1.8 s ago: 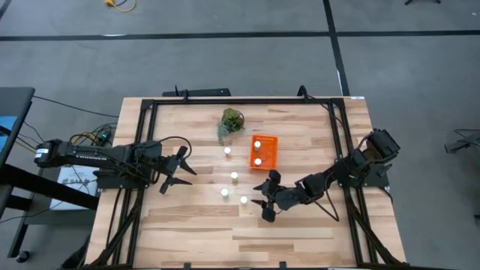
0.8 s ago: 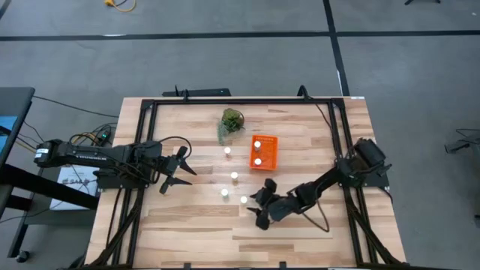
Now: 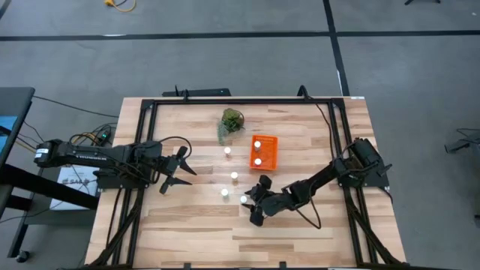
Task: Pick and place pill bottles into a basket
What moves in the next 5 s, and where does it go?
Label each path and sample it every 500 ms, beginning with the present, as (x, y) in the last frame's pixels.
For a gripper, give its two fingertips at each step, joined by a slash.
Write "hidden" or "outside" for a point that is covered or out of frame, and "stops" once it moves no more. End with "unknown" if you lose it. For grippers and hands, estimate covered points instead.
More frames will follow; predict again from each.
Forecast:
white-capped pill bottle: (244, 201) (244, 200) (244, 199) (250, 183) (258, 160) hidden hidden hidden hidden hidden (257, 152)
robot's left gripper: (196, 176)/(193, 184) (196, 176)/(193, 184) (196, 176)/(193, 184) (196, 176)/(192, 185) (196, 176)/(192, 185) (196, 176)/(192, 185) (196, 176)/(192, 185) (196, 176)/(192, 185) (196, 176)/(192, 185) (197, 175)/(194, 183) (202, 164)/(201, 173)
robot's right gripper: (242, 204)/(245, 194) (242, 203)/(243, 195) (241, 201)/(243, 196) (246, 184)/(248, 179) (259, 158)/(261, 153) (259, 150)/(262, 146) (256, 151)/(259, 147) (255, 154)/(258, 148) (256, 156)/(260, 149) (264, 152)/(267, 146) (276, 150)/(279, 144)

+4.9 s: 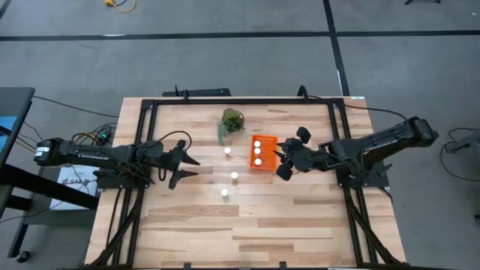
robot's left gripper: (200, 165)/(199, 174) (211, 161)/(210, 171) (219, 156)/(217, 166) (219, 143)/(217, 152) (221, 140)/(219, 150) (226, 140)/(225, 149) (228, 145)/(227, 154) stops
robot's right gripper: (274, 151)/(277, 145) (280, 141)/(283, 136) (280, 140)/(283, 134) (280, 138)/(284, 133) (281, 133)/(285, 128) stops

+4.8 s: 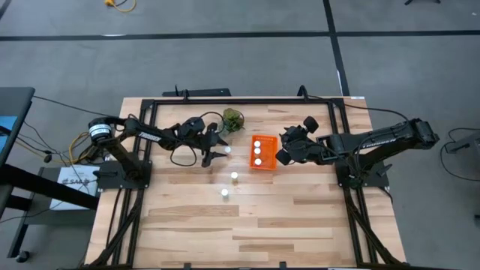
robot's left gripper: (228, 146)/(227, 155) (229, 146)/(227, 155) (229, 144)/(228, 154) (230, 146)/(228, 156) (229, 145)/(228, 154) (230, 144)/(229, 153) (234, 149)/(233, 158) (235, 150)/(234, 159) stops

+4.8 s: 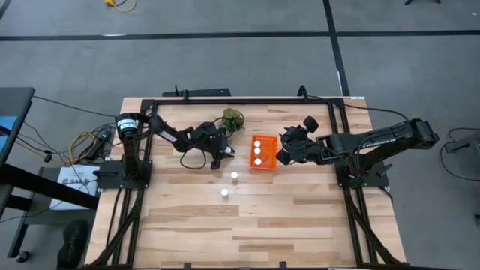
white-capped pill bottle: (228, 151) (229, 151) (239, 147) (252, 144) (261, 140) (262, 137) (262, 134) (263, 132) (266, 135) (267, 138) (267, 141)
robot's left gripper: (235, 153)/(234, 157) (237, 153)/(237, 157) (250, 147)/(249, 152) (264, 143)/(263, 147) (271, 141)/(271, 145) (270, 137)/(270, 141) (272, 134)/(271, 139) (273, 131)/(273, 136) (273, 133)/(273, 137) (277, 136)/(277, 141) (276, 138)/(275, 142)
robot's right gripper: (281, 134)/(285, 129) (281, 134)/(285, 129) (282, 132)/(286, 127) (289, 119)/(294, 114) (286, 139)/(286, 133) stops

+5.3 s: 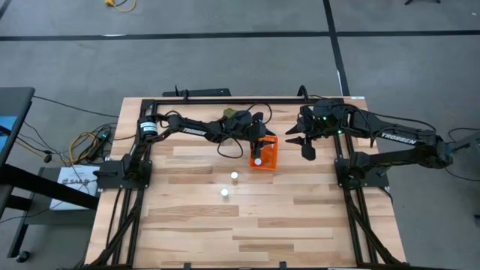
robot's left gripper: (275, 136)/(275, 143) (277, 135)/(277, 142) (265, 138)/(264, 145) (245, 139)/(246, 146) (222, 160)/(222, 167) (216, 166)/(215, 173) (219, 171)/(218, 177) (218, 188)/(216, 194) stops
robot's right gripper: (286, 141)/(286, 135) (286, 141)/(286, 135) (286, 141)/(286, 135) (286, 141)/(286, 135) (283, 138)/(283, 133) (275, 144)/(277, 139) (280, 153)/(282, 148) (282, 167)/(284, 161) (283, 170)/(284, 164) stops

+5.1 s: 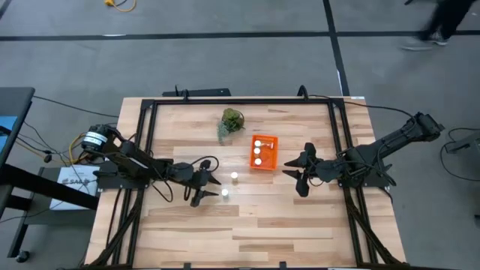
white-capped pill bottle: (225, 194) (225, 194) (225, 194) (225, 194) (225, 194) (227, 193) (228, 190) (235, 187) (243, 179) (245, 174) (245, 173)
robot's left gripper: (221, 185)/(219, 195) (226, 188)/(224, 198) (230, 188)/(227, 197) (230, 189)/(227, 198) (230, 192)/(228, 197) (231, 192)/(229, 197) (231, 188)/(229, 194) (240, 187)/(238, 193) (249, 179)/(247, 185) (250, 171)/(249, 177) (250, 171)/(249, 177)
robot's right gripper: (283, 171)/(285, 165) (283, 171)/(285, 165) (283, 171)/(285, 166) (283, 172)/(285, 166) (283, 172)/(284, 166) (282, 170)/(283, 164) (279, 163)/(281, 157) (267, 161)/(270, 154) (258, 178)/(261, 165) (244, 183)/(246, 169) (240, 184)/(242, 170)

